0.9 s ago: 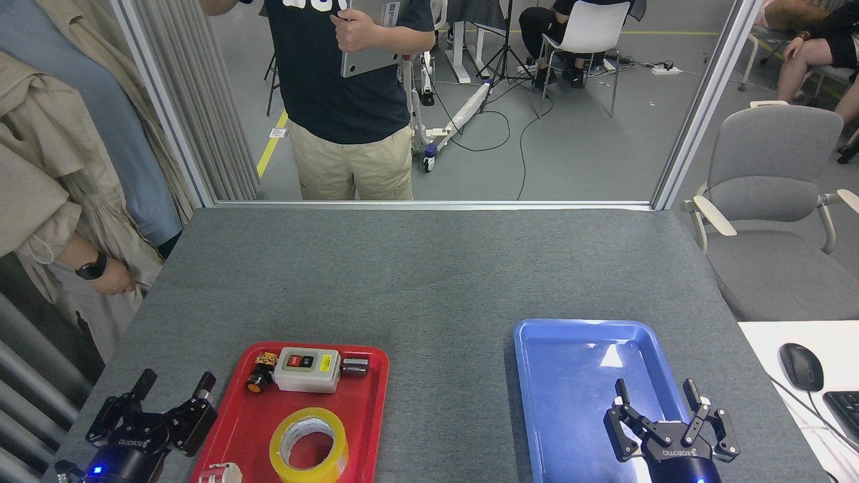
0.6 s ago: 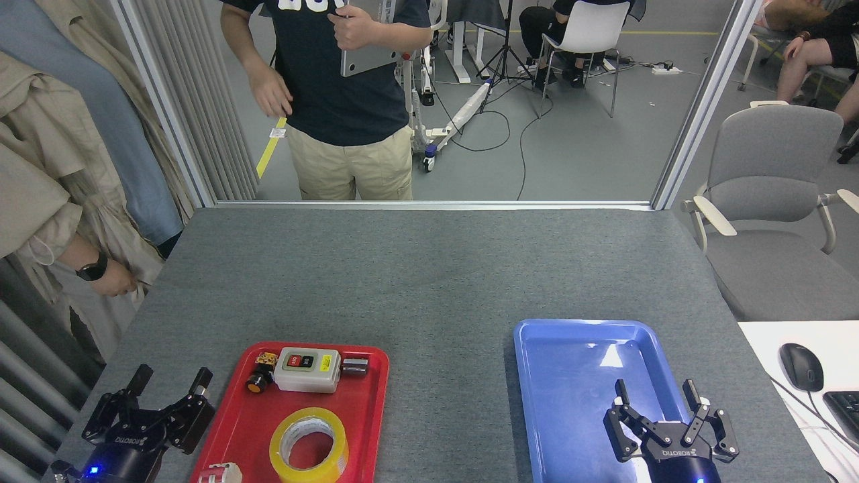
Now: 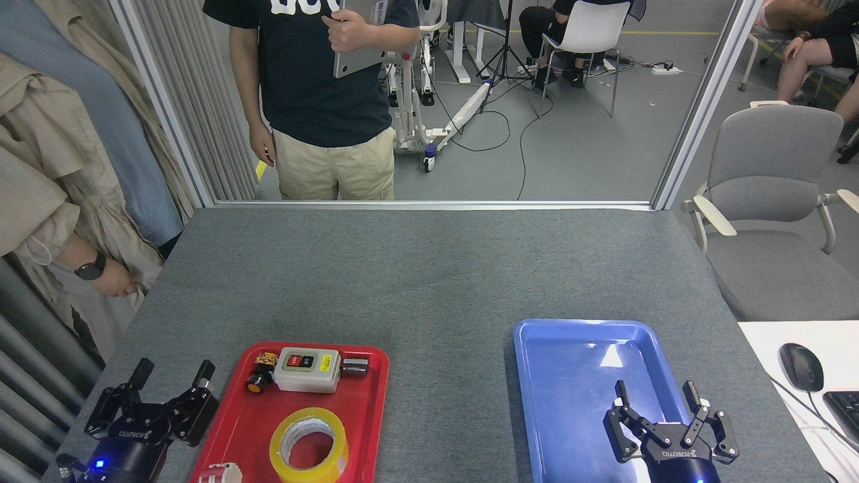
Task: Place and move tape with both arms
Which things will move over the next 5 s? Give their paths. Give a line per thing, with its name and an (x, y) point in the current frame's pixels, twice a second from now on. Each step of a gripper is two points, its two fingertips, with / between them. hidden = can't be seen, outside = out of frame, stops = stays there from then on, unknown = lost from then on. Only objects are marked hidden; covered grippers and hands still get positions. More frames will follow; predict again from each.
yellow tape roll: (309, 447) (309, 447) (309, 447) (309, 447) (313, 440) (343, 392) (389, 385) (431, 411) (431, 416) (432, 422) (486, 382)
robot's left gripper: (154, 357)/(210, 359) (220, 399)/(270, 407) (261, 402)/(303, 419) (270, 418)/(303, 433) (295, 433)/(295, 433) (328, 364)/(328, 364) (398, 383)/(398, 383) (426, 401)/(426, 401) (425, 404)/(425, 404) (408, 399)/(413, 405) (360, 345)/(351, 343)
robot's right gripper: (684, 381)/(621, 381) (687, 378)/(623, 377) (683, 378)/(619, 378) (673, 376)/(610, 378) (660, 379)/(598, 382) (635, 378)/(576, 388) (526, 395)/(484, 444) (457, 426)/outside (433, 447)/(420, 472) (426, 459)/(422, 467) (457, 419)/(457, 419)

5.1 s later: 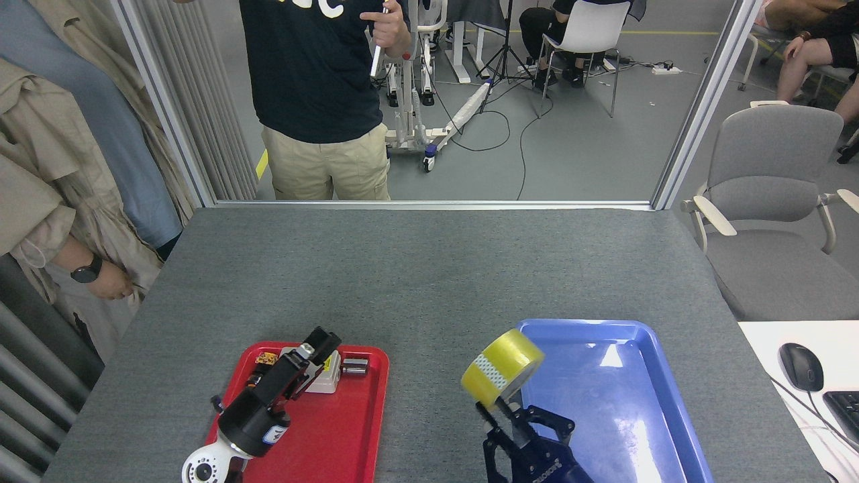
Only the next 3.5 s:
yellow tape roll: (502, 369) (617, 360) (628, 377) (622, 401) (602, 389) (595, 397) stops
robot's left gripper: (331, 334)/(318, 329) (239, 367)/(288, 368) (221, 373)/(278, 372) (220, 382)/(275, 377) (216, 391)/(270, 385) (219, 389)/(273, 385) (209, 365)/(265, 364) (210, 348)/(266, 349)
robot's right gripper: (493, 391)/(493, 391) (588, 374)/(588, 374) (601, 391)/(601, 391) (597, 411)/(593, 412) (629, 407)/(581, 414) (656, 369)/(598, 374) (675, 371)/(612, 370) (674, 376)/(612, 375)

